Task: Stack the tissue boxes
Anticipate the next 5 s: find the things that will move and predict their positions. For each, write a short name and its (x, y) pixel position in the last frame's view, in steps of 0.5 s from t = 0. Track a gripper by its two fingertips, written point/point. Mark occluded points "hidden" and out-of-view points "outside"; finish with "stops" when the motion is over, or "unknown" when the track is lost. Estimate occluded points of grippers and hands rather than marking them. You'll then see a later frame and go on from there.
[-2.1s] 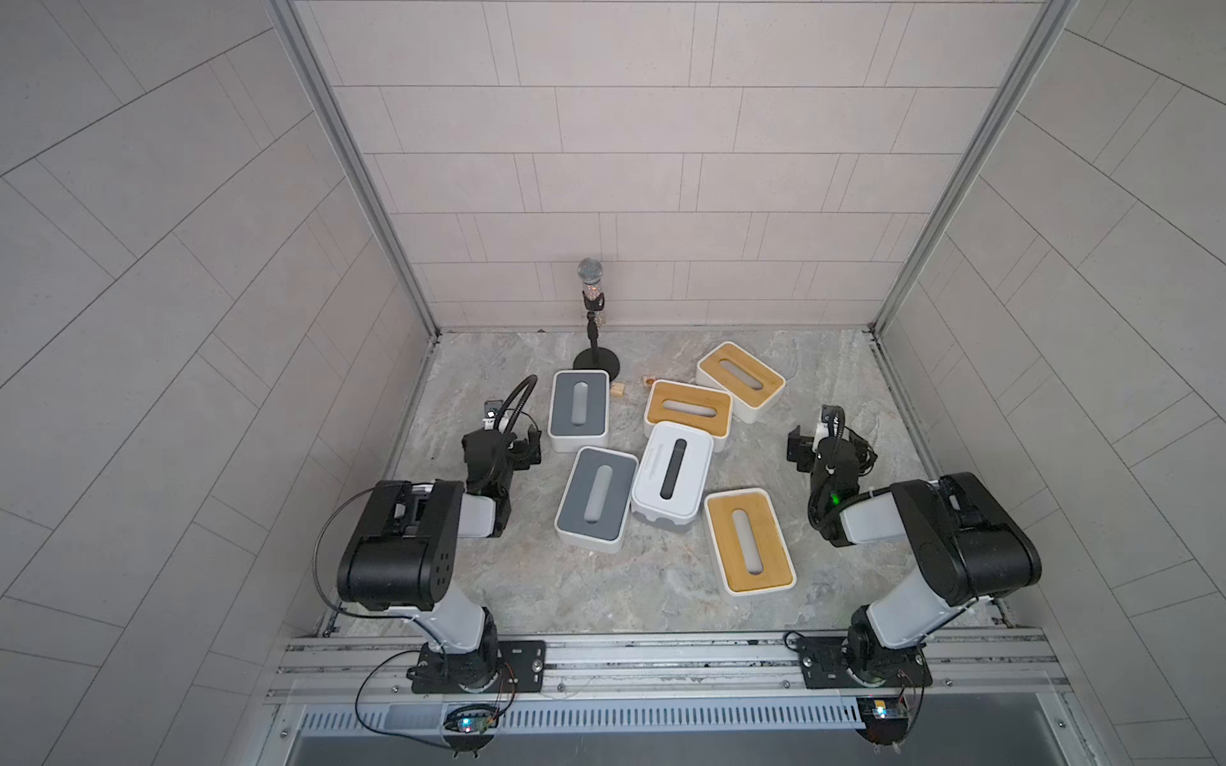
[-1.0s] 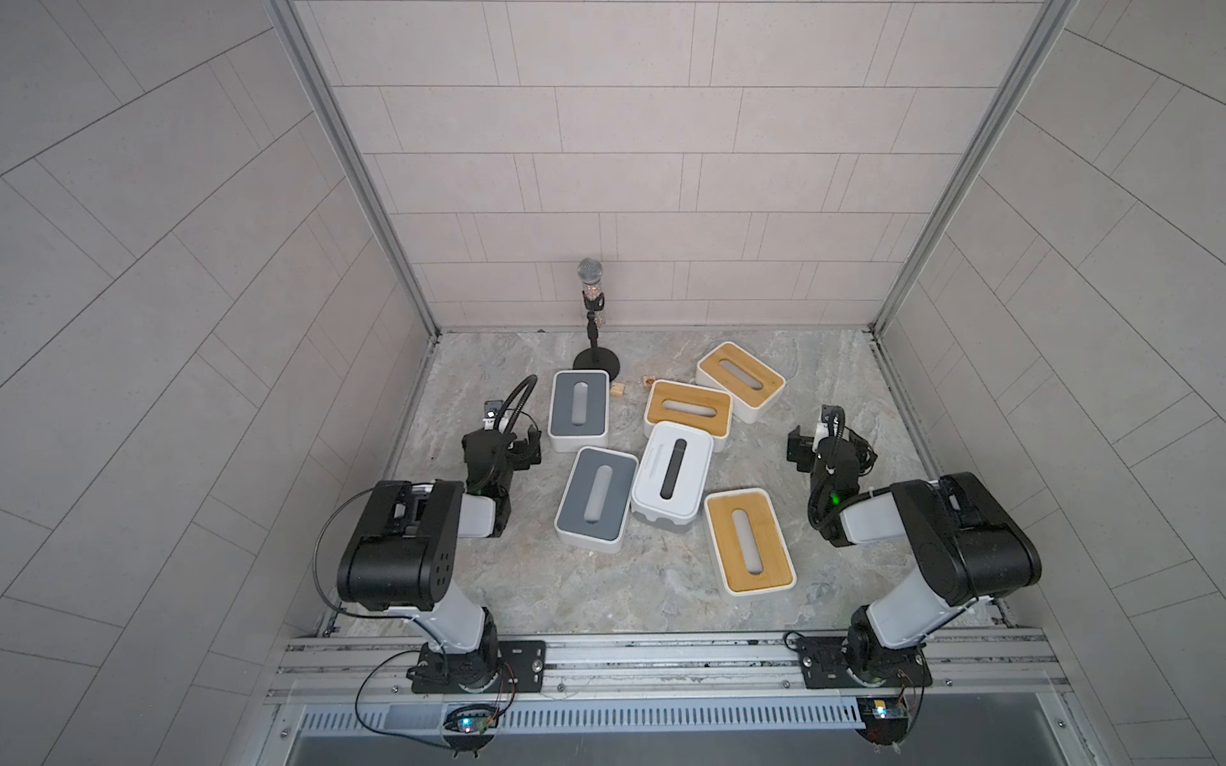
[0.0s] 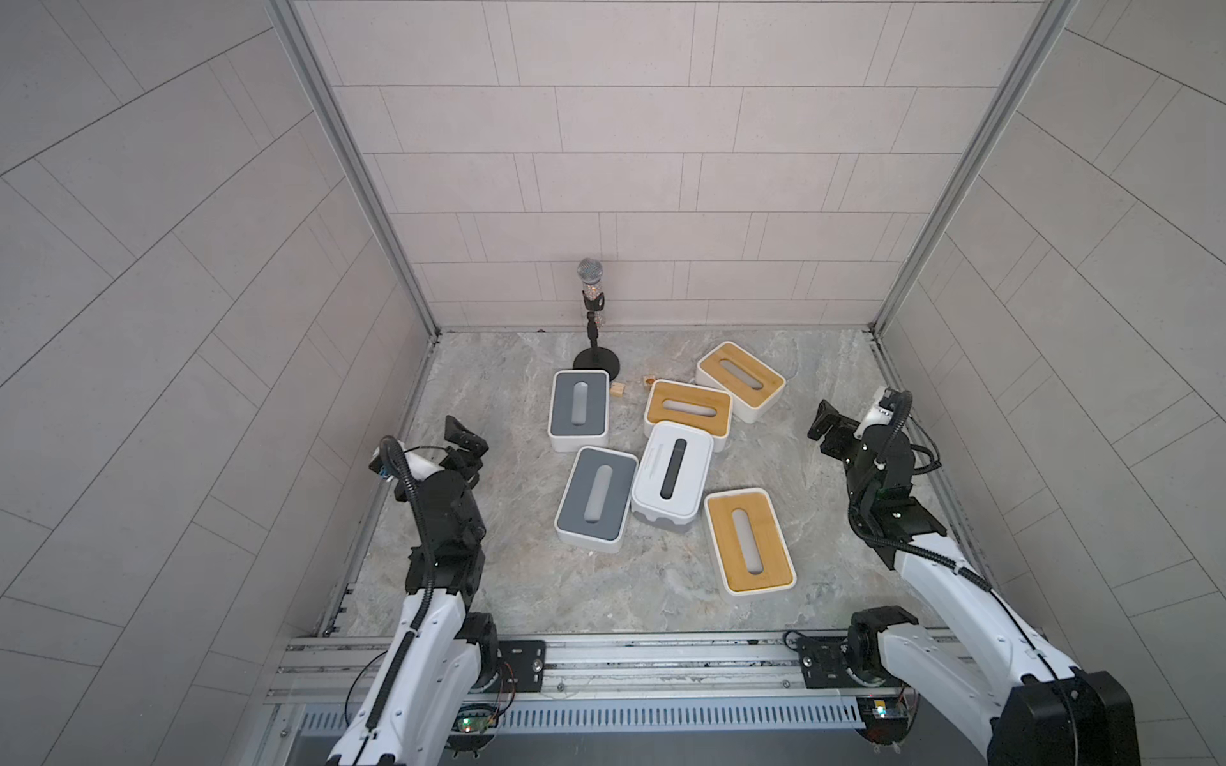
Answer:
grey-lidded tissue box: (596, 498) (596, 498) (596, 498) (596, 498) (594, 497) (587, 494) (580, 491) (569, 486) stops
left gripper: (383, 450)/(452, 419) (502, 462)/(543, 457) (607, 476)/(625, 491) (649, 495)/(670, 510) (657, 487)/(678, 500) (640, 470)/(659, 483) (622, 453)/(640, 466) (615, 440)/(634, 454) (613, 462)/(632, 479) (625, 463)/(642, 481) (628, 438)/(644, 456)
right gripper: (824, 402)/(896, 396) (777, 432)/(809, 414) (731, 454)/(731, 427) (694, 444)/(694, 417) (675, 436)/(675, 411) (679, 450)/(680, 425) (682, 464)/(684, 439) (682, 477)/(686, 450) (684, 463)/(688, 437) (682, 462)/(688, 437) (686, 478)/(693, 451)

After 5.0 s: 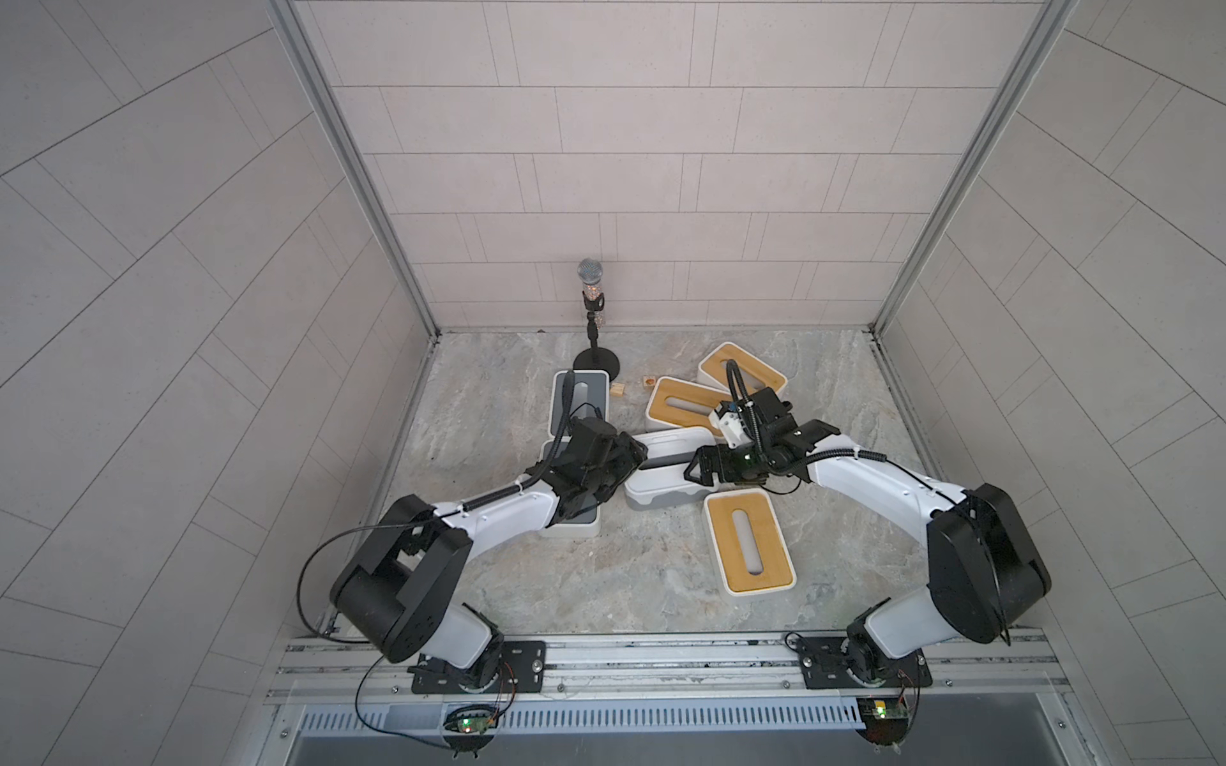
left gripper: (628, 437)/(644, 454) (620, 426)/(635, 444) (612, 425)/(626, 444) (605, 425)/(621, 444) (600, 420)/(612, 439) (600, 393)/(611, 417) (602, 398)/(619, 407) (602, 403)/(621, 404) (599, 407)/(618, 407) (592, 404)/(612, 404) (585, 398)/(604, 398)
right gripper: (686, 479)/(693, 452) (672, 477)/(682, 452) (667, 477)/(677, 452) (667, 477)/(676, 452) (663, 475)/(675, 450) (678, 467)/(689, 442) (688, 463)/(698, 439) (693, 463)/(702, 440) (696, 463)/(704, 440) (702, 463)/(710, 440) (709, 462)/(717, 439)

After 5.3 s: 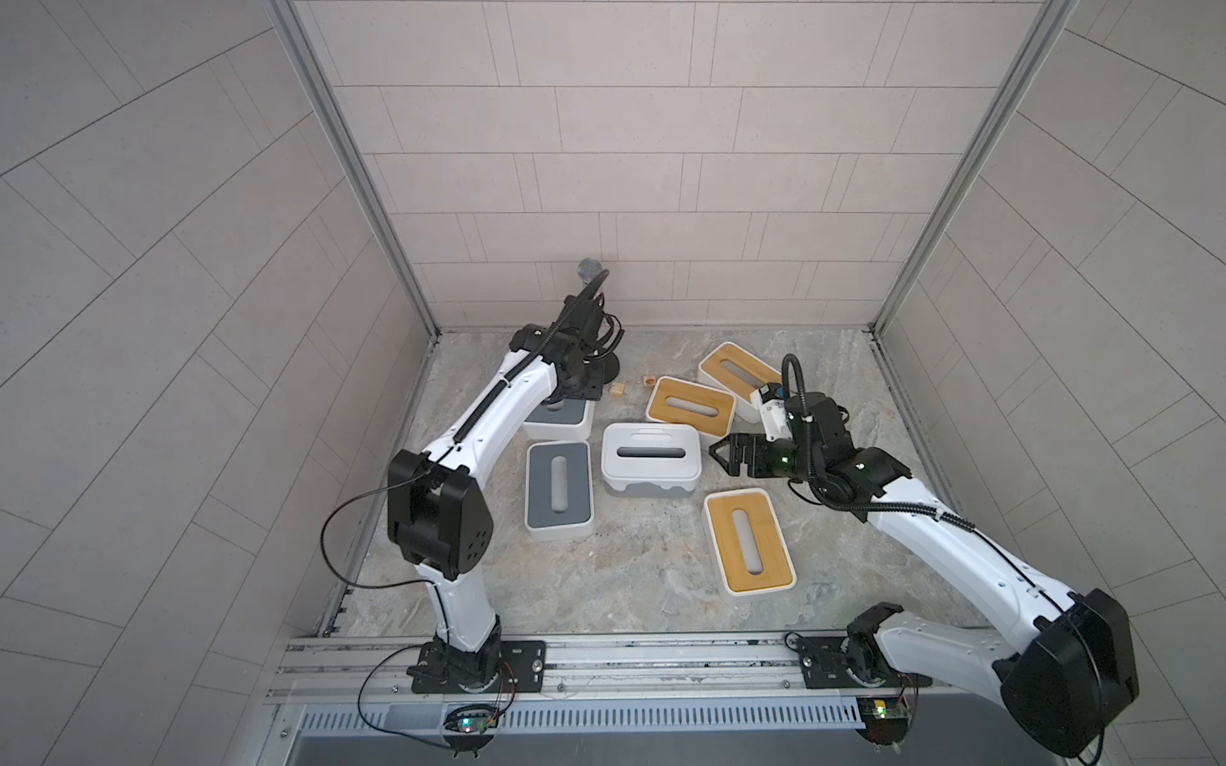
grey-lidded tissue box: (563, 396) (612, 419) (644, 436) stops
left gripper: (580, 394)/(600, 394) (624, 426)/(639, 434) (650, 447)/(664, 460) (651, 448)/(664, 461) (649, 443)/(663, 456) (626, 408)/(625, 442) (584, 423)/(594, 452) (601, 425)/(613, 450) (612, 416)/(625, 439) (619, 403)/(631, 426) (620, 397)/(632, 422)
right gripper: (713, 462)/(720, 439) (725, 473)/(727, 450) (732, 481)/(732, 458) (732, 479)/(732, 456) (734, 473)/(732, 450) (716, 452)/(716, 429) (684, 429)/(690, 406) (659, 421)/(670, 398) (660, 427)/(674, 404) (669, 442)/(682, 419) (671, 452)/(684, 429)

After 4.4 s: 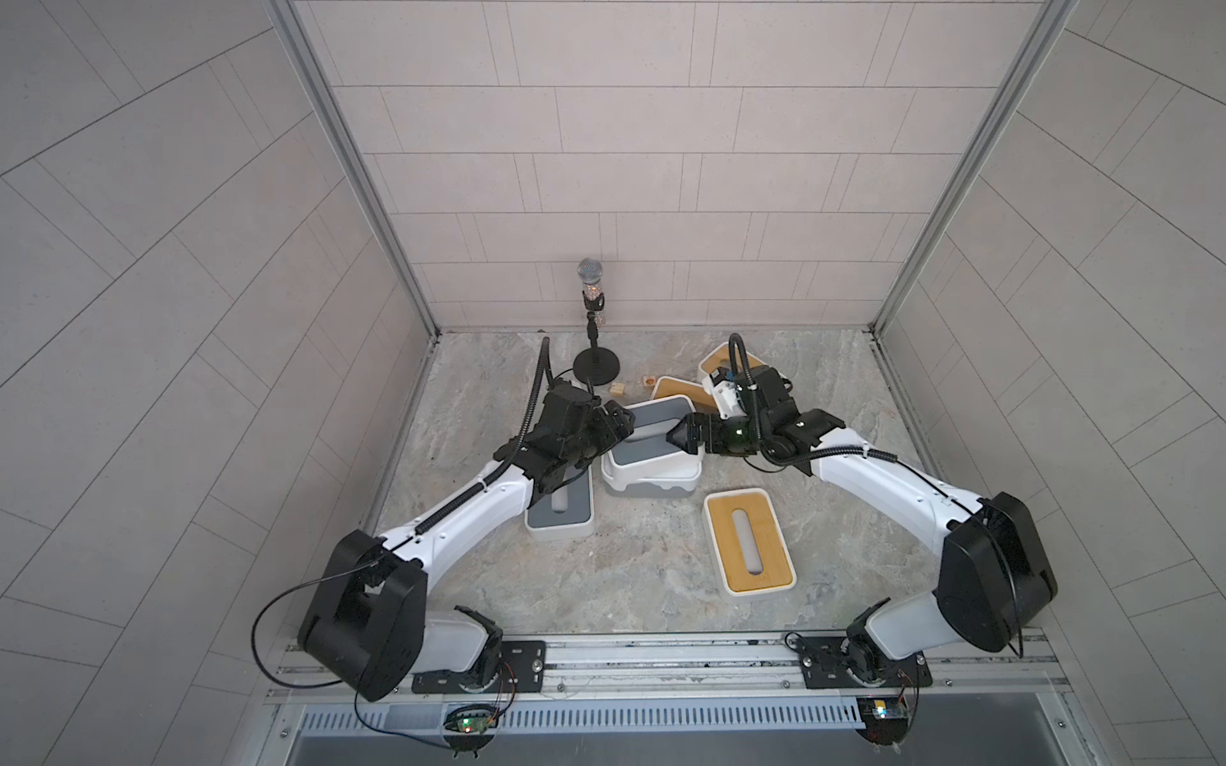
left gripper: (619, 404)/(630, 427) (621, 396)/(632, 421) (617, 398)/(629, 423) (619, 394)/(632, 419) (619, 393)/(632, 418) (616, 397)/(629, 422) (615, 399)/(627, 423) (613, 400)/(625, 425) (614, 400)/(626, 425) (607, 402)/(618, 428) (596, 419)/(608, 446)
right gripper: (669, 440)/(682, 417) (670, 452)/(684, 429) (674, 449)/(685, 426) (669, 452)/(682, 430) (667, 454)/(681, 433) (667, 454)/(680, 432) (663, 454)/(677, 432) (659, 454)/(673, 431) (684, 429)/(694, 406) (706, 418)/(712, 397) (705, 426)/(707, 405)

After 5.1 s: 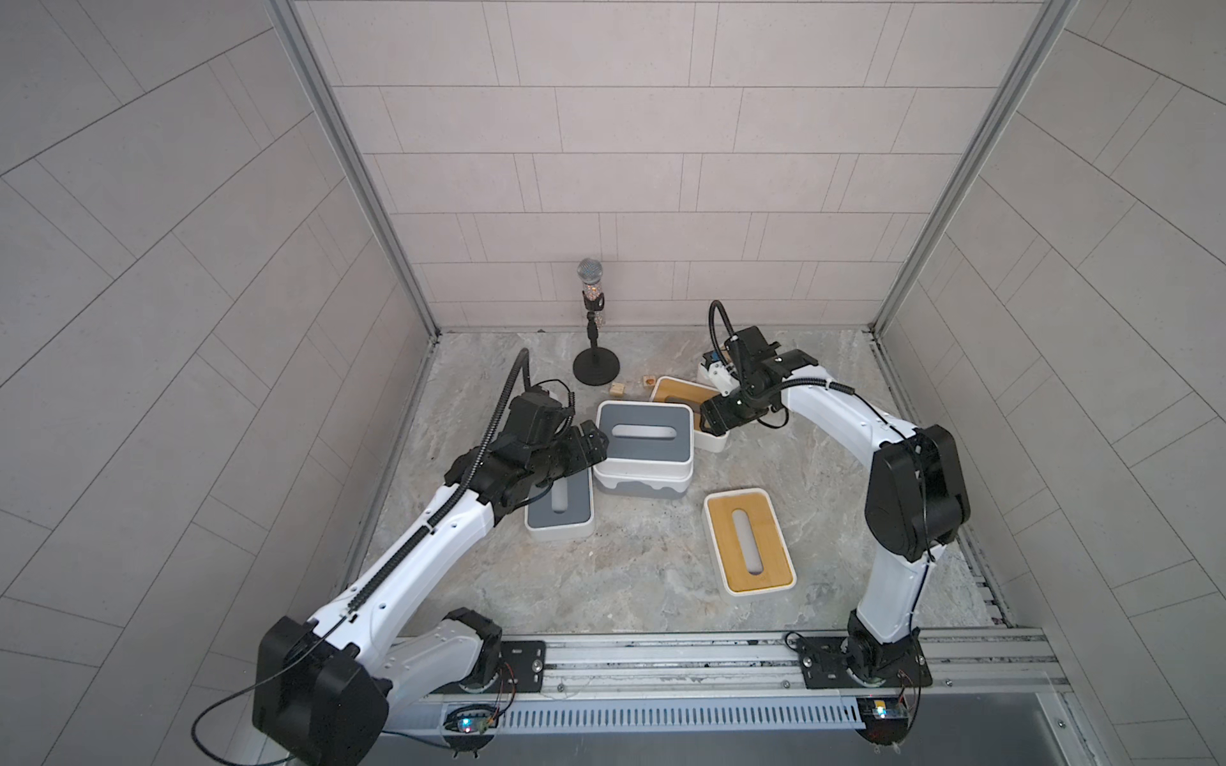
wood-lidded tissue box: (690, 412) (690, 412) (691, 412) (692, 412) (692, 412) (690, 412) (693, 414) (710, 414) (723, 414) stops

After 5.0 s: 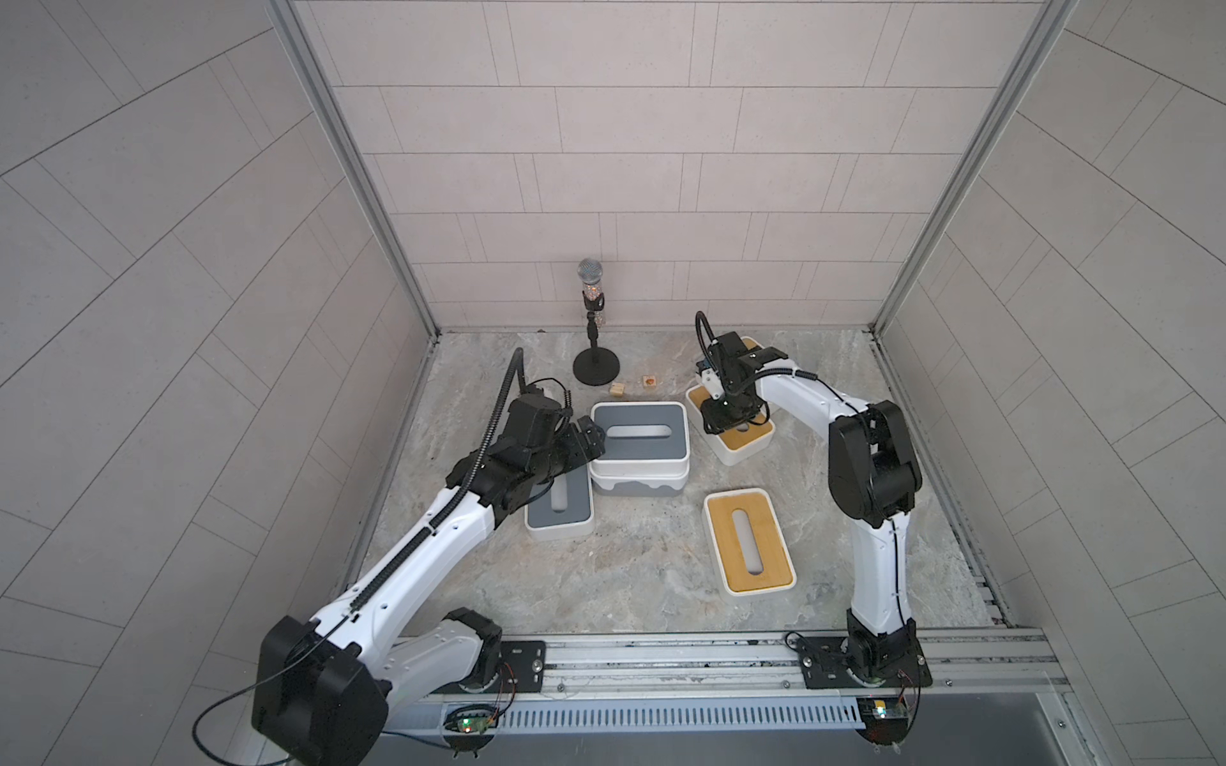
wood-lidded tissue box: (730, 417) (739, 425) (748, 406) (715, 411) (664, 425) (648, 423) stops
left gripper: (592, 419)/(603, 448) (590, 417)/(603, 446) (583, 413)/(595, 445) (572, 427)/(584, 458) (562, 440)/(572, 471) (562, 442)/(572, 472) (564, 433)/(575, 464) (577, 402)/(588, 435) (606, 370)/(615, 402) (622, 369)/(631, 399) (625, 373)/(632, 402)
right gripper: (707, 429)/(705, 408) (715, 437)/(715, 414) (727, 424)/(730, 401) (701, 433)/(703, 410) (649, 446)/(653, 425) (629, 444)/(632, 423) (625, 444)/(626, 422) (657, 445)/(654, 421) (695, 456)/(695, 430) (675, 455)/(685, 432) (667, 446)/(678, 423)

